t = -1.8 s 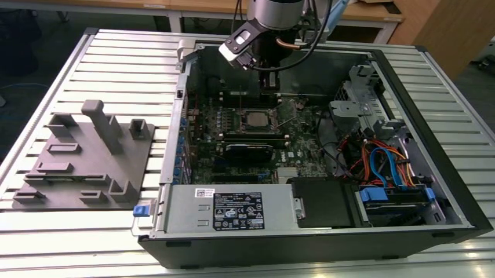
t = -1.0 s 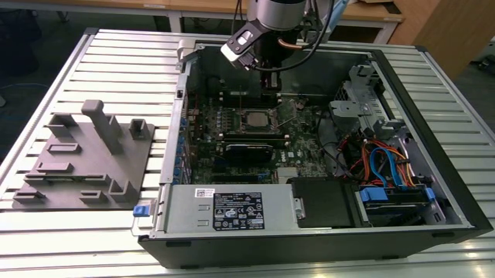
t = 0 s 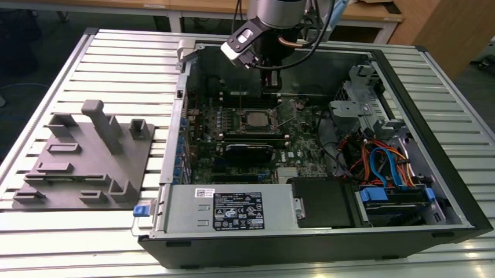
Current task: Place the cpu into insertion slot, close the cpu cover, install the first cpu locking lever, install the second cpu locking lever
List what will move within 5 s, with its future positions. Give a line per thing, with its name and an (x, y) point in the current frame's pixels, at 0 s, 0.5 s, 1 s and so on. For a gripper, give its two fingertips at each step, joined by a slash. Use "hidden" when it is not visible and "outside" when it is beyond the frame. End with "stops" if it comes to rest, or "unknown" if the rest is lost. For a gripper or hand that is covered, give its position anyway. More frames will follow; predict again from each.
gripper: (264, 104)/(264, 104) (264, 104)/(264, 104) (266, 104)/(266, 104) (270, 104)/(270, 104) (270, 104)/(270, 104) (270, 103)/(270, 103) (271, 103)/(271, 103) (273, 103)/(273, 103) stops

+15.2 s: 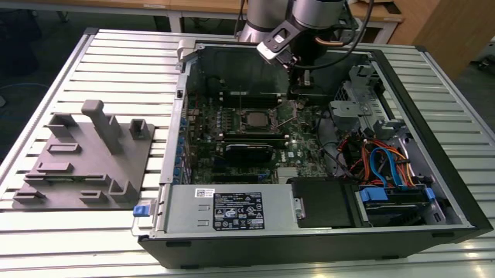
gripper: (290, 103)/(290, 103) (290, 103)/(290, 103) (290, 103)/(290, 103) (292, 104)/(292, 103) (294, 104)/(294, 104) (296, 104)/(296, 104) (299, 104)/(299, 104) stops

